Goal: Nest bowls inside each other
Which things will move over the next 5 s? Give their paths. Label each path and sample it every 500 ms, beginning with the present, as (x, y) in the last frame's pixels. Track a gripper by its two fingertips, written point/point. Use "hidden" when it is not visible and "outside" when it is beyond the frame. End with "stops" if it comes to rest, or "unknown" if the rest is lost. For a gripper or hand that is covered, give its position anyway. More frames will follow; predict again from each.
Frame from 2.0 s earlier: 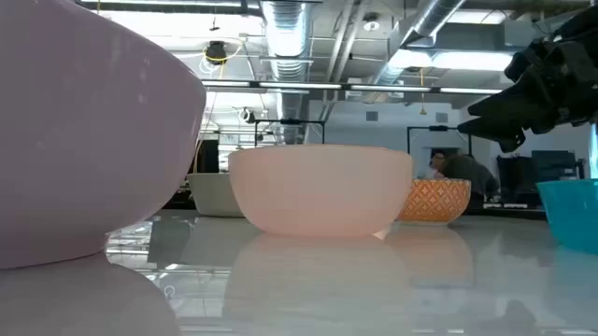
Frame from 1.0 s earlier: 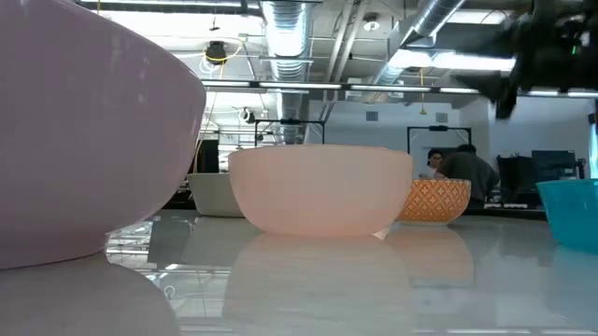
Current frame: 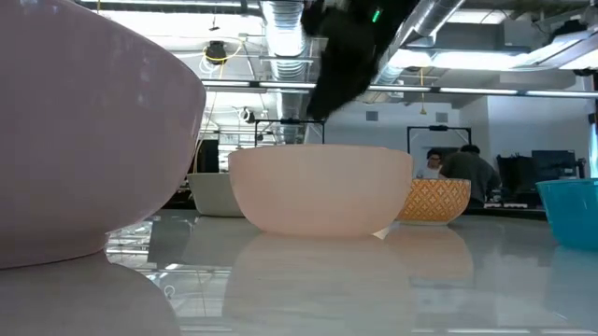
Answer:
pale pink bowl: (320, 190) (317, 191) (314, 191) hidden hidden (37, 79) (51, 99) hidden hidden hidden (56, 98)
black robot gripper: (310, 116)/(320, 118) (320, 150)/(327, 149) (330, 184)/(335, 181) outside outside (131, 79)/(140, 84) (142, 102)/(151, 106) (123, 74)/(132, 80) (83, 53)/(94, 59) (66, 59)/(79, 63) (79, 53)/(93, 58)

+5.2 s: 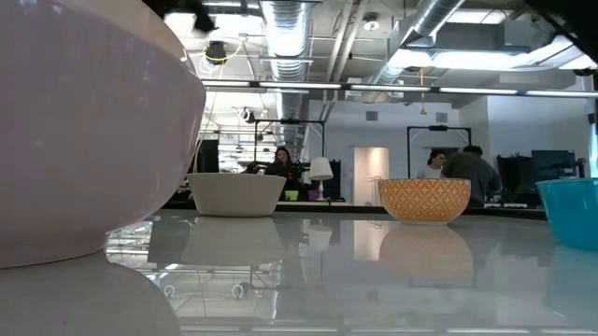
pale pink bowl: (56, 98) (56, 98) (56, 98) (55, 108) stops
light grey bowl: (236, 194) (236, 194) (236, 194) (236, 194) (236, 194) (236, 194) (236, 194) (236, 194) (235, 153) hidden hidden
black robot gripper: (84, 51)/(98, 56) outside outside outside outside (223, 126)/(234, 121) (227, 159)/(240, 156) (220, 204)/(228, 199) (215, 154)/(222, 150) outside outside

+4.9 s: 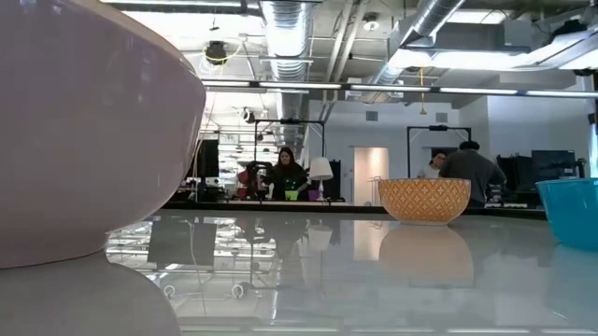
light grey bowl: hidden (79, 5) (75, 33) (79, 63) (79, 75) hidden hidden hidden hidden hidden hidden
black robot gripper: outside outside outside outside outside outside outside outside outside (342, 57)/(342, 50) (425, 113)/(416, 110)

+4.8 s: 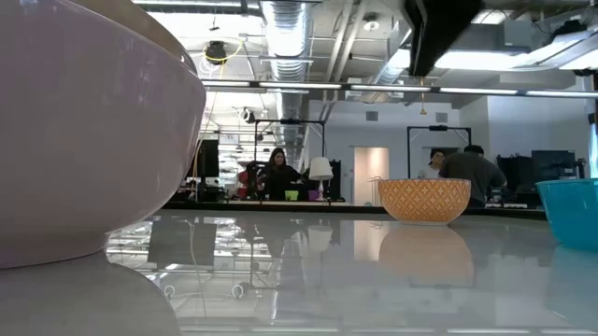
orange patterned bowl: (424, 201) (424, 201) (404, 156) (383, 112) hidden (98, 33) hidden hidden hidden hidden hidden
black robot gripper: (422, 77)/(412, 76) (429, 165)/(421, 162) (405, 136)/(400, 131) (381, 106)/(379, 100) outside outside (75, 89)/(84, 89) (72, 86)/(93, 86) outside outside (530, 136)/(536, 125)

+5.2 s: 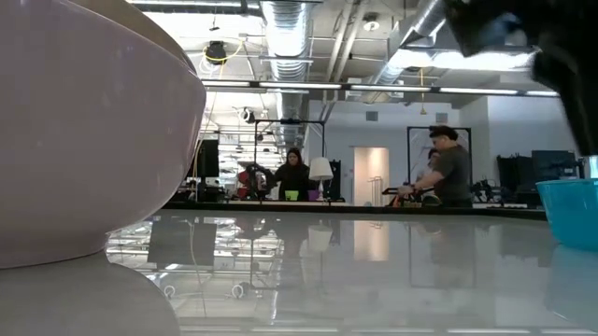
teal plastic bowl: (591, 215) (593, 196) (596, 212) (596, 215) hidden (407, 45) hidden hidden hidden hidden hidden
black robot gripper: (596, 163)/(585, 156) (593, 214)/(589, 201) (589, 165)/(578, 160) (596, 164)/(589, 156) (596, 187)/(591, 181) (503, 103)/(498, 98) outside outside (70, 65)/(79, 67) (98, 98)/(112, 101) (98, 33)/(126, 37)

